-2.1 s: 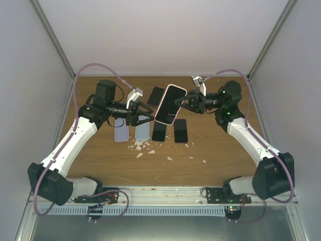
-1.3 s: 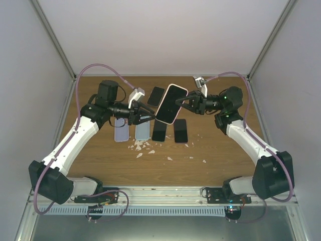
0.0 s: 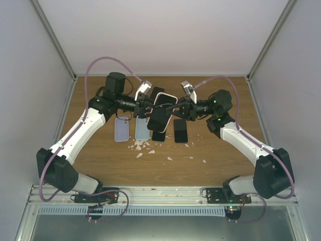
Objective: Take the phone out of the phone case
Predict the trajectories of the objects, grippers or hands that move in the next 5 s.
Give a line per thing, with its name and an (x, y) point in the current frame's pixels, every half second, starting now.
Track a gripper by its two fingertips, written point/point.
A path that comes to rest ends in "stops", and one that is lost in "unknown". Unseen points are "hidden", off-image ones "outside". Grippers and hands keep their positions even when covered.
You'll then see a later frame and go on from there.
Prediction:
pale pink phone case: (162, 112) (160, 112) (156, 112) (151, 111) (146, 110) (144, 110) (143, 110) (142, 110) (141, 109) (136, 108) (128, 107)
black phone: (162, 112) (160, 112) (156, 111) (151, 110) (146, 109) (144, 109) (143, 109) (143, 108) (142, 106) (146, 99) (151, 89)
robot's left gripper: (162, 109)/(162, 112) (162, 112)/(162, 113) (156, 111)/(156, 111) (151, 109)/(151, 108) (145, 110)/(145, 109) (144, 111)/(145, 110) (144, 111)/(144, 109) (143, 110)/(143, 109) (144, 110)/(144, 109) (143, 110)/(143, 109) (129, 108)/(130, 107)
robot's right gripper: (165, 111)/(165, 110) (164, 110)/(164, 109) (167, 102)/(167, 101) (164, 94)/(172, 86) (147, 110)/(156, 96) (141, 118)/(148, 104) (141, 117)/(147, 104) (142, 118)/(147, 107) (143, 113)/(147, 104) (144, 108)/(145, 107) (154, 94)/(155, 92)

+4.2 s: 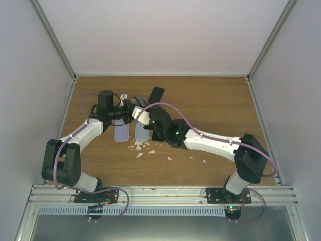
pale pink phone case: (140, 109) (133, 108) (121, 104) (108, 115) (104, 127) (102, 132) stops
black phone: (142, 105) (148, 95) (159, 85) (178, 87) (185, 89) (185, 89) (181, 85) (179, 83) (179, 85) (179, 87) (179, 89)
robot's left gripper: (144, 110)/(145, 109) (138, 110)/(139, 109) (120, 104)/(121, 104) (107, 115)/(108, 115) (104, 127)/(104, 127) (98, 132)/(104, 130) (86, 115)/(100, 112) (98, 92)/(112, 95) (99, 111)/(103, 121) (106, 117)/(107, 123) (98, 118)/(99, 118)
robot's right gripper: (145, 109)/(146, 106) (146, 103)/(147, 101) (163, 91)/(165, 90) (183, 94)/(184, 92) (190, 95)/(192, 94) (190, 96)/(191, 94) (187, 93)/(189, 91) (183, 87)/(184, 85) (183, 92)/(184, 90) (183, 94)/(184, 92) (183, 95)/(184, 93)

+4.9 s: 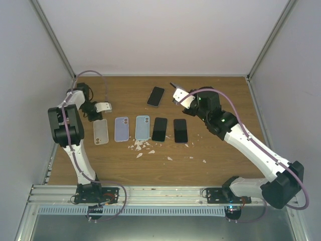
pale pink phone case: (101, 132) (101, 132) (101, 132) (101, 132) (101, 132) (100, 133) (98, 124) (101, 127) (100, 128) stops
black phone: (179, 89) (179, 90) (180, 90) (181, 90) (182, 90) (183, 91) (185, 92) (186, 93) (183, 93) (179, 94) (172, 97)
robot's left gripper: (101, 119)/(101, 119) (83, 122)/(90, 130) (105, 121)/(101, 131) (108, 128)/(103, 134) (108, 130)/(105, 134) (105, 127)/(105, 127) (94, 116)/(94, 117) (97, 129)/(97, 129) (93, 130)/(93, 130) (90, 121)/(103, 118) (126, 84)/(134, 99)
robot's right gripper: (183, 94)/(184, 92) (184, 96)/(185, 94) (186, 95)/(187, 93) (186, 95)/(187, 93) (186, 95)/(188, 93) (188, 97)/(189, 95) (190, 99)/(191, 97) (191, 99)/(192, 97) (190, 99)/(192, 97) (187, 98)/(188, 96) (177, 99)/(178, 97)

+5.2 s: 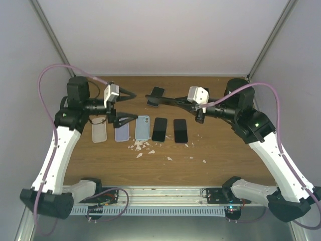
black phone: (166, 101) (167, 107) (170, 102) (179, 93) (187, 99) (190, 97) (194, 96) (197, 95) (198, 99) (201, 111) (203, 125)
robot's left gripper: (136, 96)/(137, 116) (159, 106)/(156, 122) (163, 103)/(163, 105) (171, 87)/(172, 89) (186, 107)/(186, 108) (184, 98)/(184, 99) (190, 99)/(190, 100) (193, 98)/(193, 99) (190, 95)/(189, 111) (157, 82)/(165, 103) (146, 85)/(159, 103)
robot's right gripper: (175, 103)/(176, 100) (176, 107)/(177, 104) (184, 102)/(185, 91) (196, 85)/(204, 78) (196, 90)/(202, 94) (198, 94)/(203, 104) (197, 90)/(198, 97) (197, 90)/(197, 92) (199, 93)/(199, 94) (200, 109)/(201, 109) (202, 124)/(203, 124)

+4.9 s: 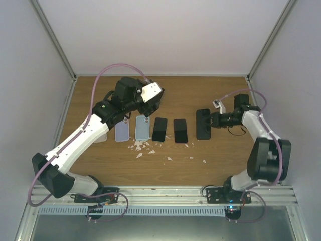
black phone: (203, 124) (201, 130) stops
black phone in clear case: (156, 96) (156, 96) (156, 96) (156, 96) (156, 96) (157, 97) (159, 99) (163, 107) (165, 109) (164, 108) (168, 109)
robot's left gripper: (146, 85)/(159, 103) (141, 85)/(155, 97) (142, 89)/(156, 99) (145, 88)/(159, 95) (145, 93)/(159, 99) (149, 94)/(163, 99) (154, 93)/(167, 98) (164, 104)/(171, 114) (165, 104)/(170, 113) (165, 103)/(170, 113) (170, 99)/(173, 111)
robot's right gripper: (202, 122)/(203, 122) (200, 127)/(201, 128) (198, 127)/(201, 130) (200, 123)/(208, 129) (204, 116)/(214, 119) (205, 112)/(214, 116) (205, 110)/(215, 113) (207, 106)/(218, 107) (207, 106)/(218, 106) (207, 105)/(217, 105) (206, 104)/(215, 104)

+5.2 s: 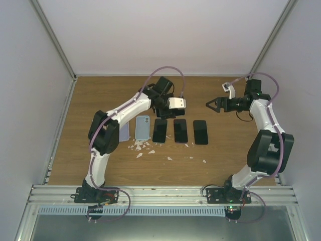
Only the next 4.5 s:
black phone in clear case: (171, 110) (172, 134) (173, 135) (174, 135) (174, 131) (174, 101) (173, 100) (172, 101) (170, 102) (168, 104)
robot's left gripper: (174, 104)/(175, 118) (177, 124)/(172, 140) (177, 134)/(169, 149) (176, 131)/(168, 146) (176, 123)/(168, 142) (157, 81)/(165, 105) (153, 97)/(158, 109) (163, 96)/(164, 105) (168, 97)/(168, 102) (170, 102)/(170, 103)
robot's right gripper: (206, 105)/(215, 104) (197, 118)/(202, 114) (182, 133)/(184, 126) (176, 140)/(176, 136) (176, 137)/(176, 136) (181, 110)/(181, 109) (178, 107)/(178, 106) (177, 112)/(177, 112) (178, 111)/(177, 110) (175, 112)/(174, 108)

